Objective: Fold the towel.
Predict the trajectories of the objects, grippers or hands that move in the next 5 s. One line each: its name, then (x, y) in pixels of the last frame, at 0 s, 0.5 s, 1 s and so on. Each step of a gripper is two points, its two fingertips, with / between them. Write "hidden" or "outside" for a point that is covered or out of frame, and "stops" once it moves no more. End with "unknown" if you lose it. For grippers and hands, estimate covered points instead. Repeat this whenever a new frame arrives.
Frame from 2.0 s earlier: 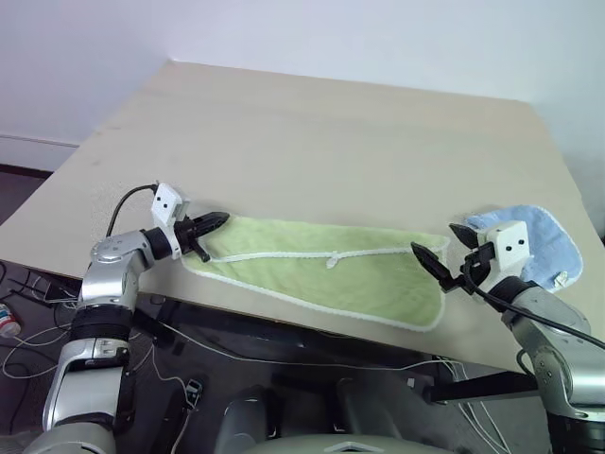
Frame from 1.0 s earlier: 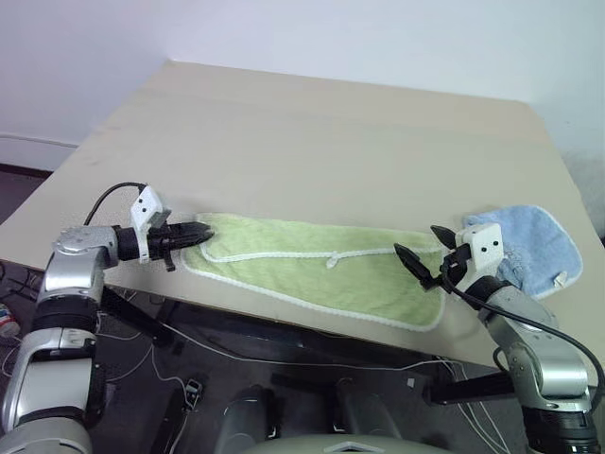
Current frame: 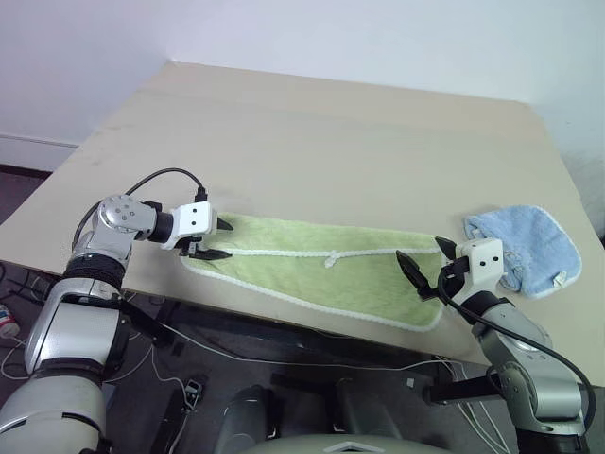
green towel: (326, 268) (325, 267) (323, 266) (323, 266) (321, 254) (320, 163) (319, 237) (321, 237) (325, 236) (306, 221) (308, 226)
left gripper: (233, 255)/(233, 229) (222, 245)/(220, 238) (224, 230)/(219, 222) (224, 231)/(219, 223) (222, 193)/(217, 187) (198, 122)/(193, 116) (181, 235)/(177, 227) (206, 204)/(201, 199) (221, 210)/(207, 191) (193, 175)/(165, 159) (228, 210)/(202, 189)
right gripper: (396, 251)/(435, 236) (399, 243)/(440, 226) (423, 256)/(453, 220) (423, 253)/(433, 223) (439, 222)/(441, 217) (482, 160)/(485, 150) (470, 288)/(471, 280) (450, 240)/(452, 234) (441, 240)/(453, 219) (445, 259)/(488, 237) (419, 252)/(421, 260)

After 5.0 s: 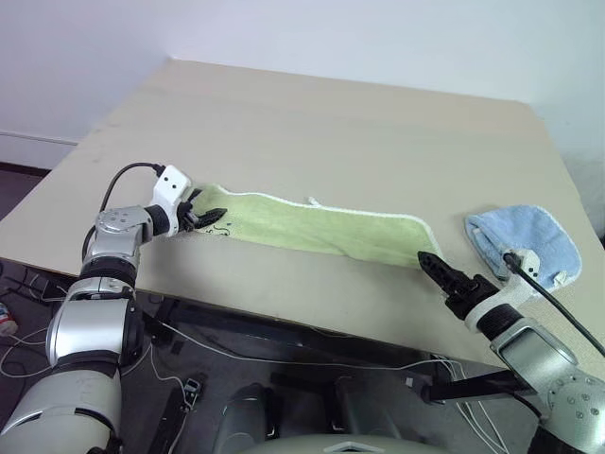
green towel: (308, 226) (308, 226) (308, 226) (313, 228) (318, 230) (322, 233) (324, 234) (324, 235) (324, 236) stops
left gripper: (228, 210)/(202, 189) (223, 194)/(202, 174) (225, 200)/(207, 180) (237, 210)/(220, 190) (250, 222)/(233, 202) (262, 234)/(247, 213) (265, 240)/(253, 226) (261, 238)/(254, 236) (258, 237)/(256, 245) (255, 226)/(253, 233) (249, 220)/(245, 232)
right gripper: (419, 252)/(421, 260) (409, 233)/(418, 262) (413, 240)/(417, 255) (404, 244)/(407, 249) (382, 248)/(386, 247) (361, 252)/(366, 245) (354, 241)/(368, 231) (361, 224)/(369, 222) (368, 207)/(371, 213) (375, 201)/(378, 208) (380, 198)/(382, 205)

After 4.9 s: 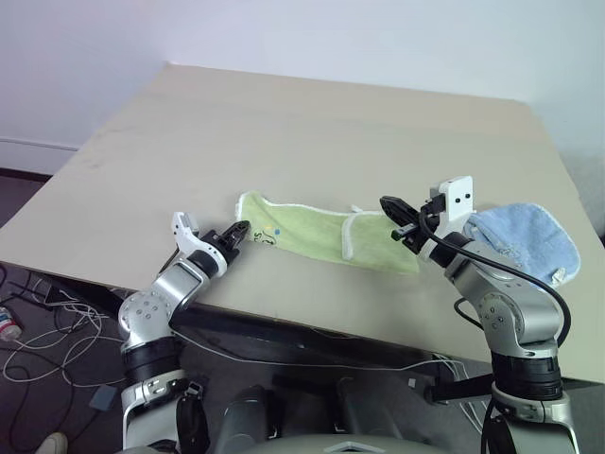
green towel: (329, 236) (329, 236) (335, 237) (336, 237) (332, 237) (333, 237) (336, 237) (311, 226) (288, 211) (332, 216) (342, 221)
left gripper: (249, 221)/(247, 228) (251, 217)/(241, 242) (255, 217)/(247, 239) (252, 222)/(249, 231) (238, 218)/(237, 225) (246, 213)/(240, 232) (256, 212)/(248, 238) (229, 191)/(225, 207) (205, 165)/(203, 172) (347, 195)/(343, 199) (366, 216)/(362, 220)
right gripper: (381, 198)/(383, 204) (375, 201)/(378, 208) (372, 205)/(375, 210) (372, 205)/(375, 212) (369, 206)/(372, 213) (368, 207)/(371, 213) (368, 208)/(371, 214) (370, 208)/(372, 214) (375, 206)/(377, 213) (406, 205)/(407, 210) (401, 213)/(403, 219)

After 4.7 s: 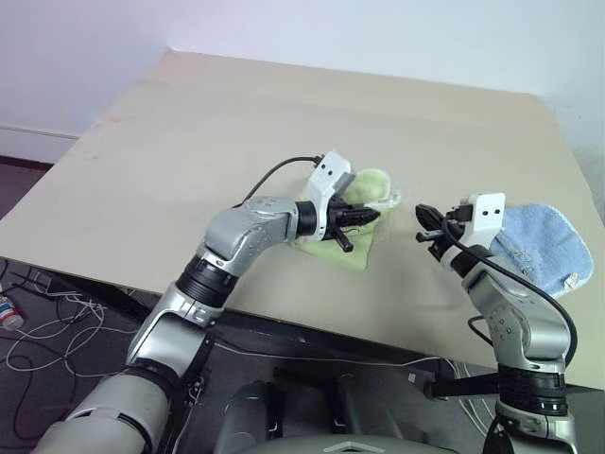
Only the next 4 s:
green towel: (344, 219) (341, 221) (338, 223) (336, 224) (336, 225) (341, 226) (313, 205) (171, 126) (126, 183)
left gripper: (380, 213)/(376, 217) (357, 219)/(353, 222) (333, 224)/(330, 227) (314, 210)/(308, 215) (303, 208)/(288, 223) (319, 222)/(306, 233) (296, 212)/(293, 217) (167, 140)/(171, 149) (126, 185)/(129, 193)
right gripper: (416, 206)/(417, 212) (392, 218)/(393, 223) (367, 229)/(370, 234) (357, 232)/(360, 238) (377, 218)/(379, 224) (382, 217)/(384, 223) (384, 218)/(386, 224) (382, 218)/(384, 223) (374, 219)/(376, 225)

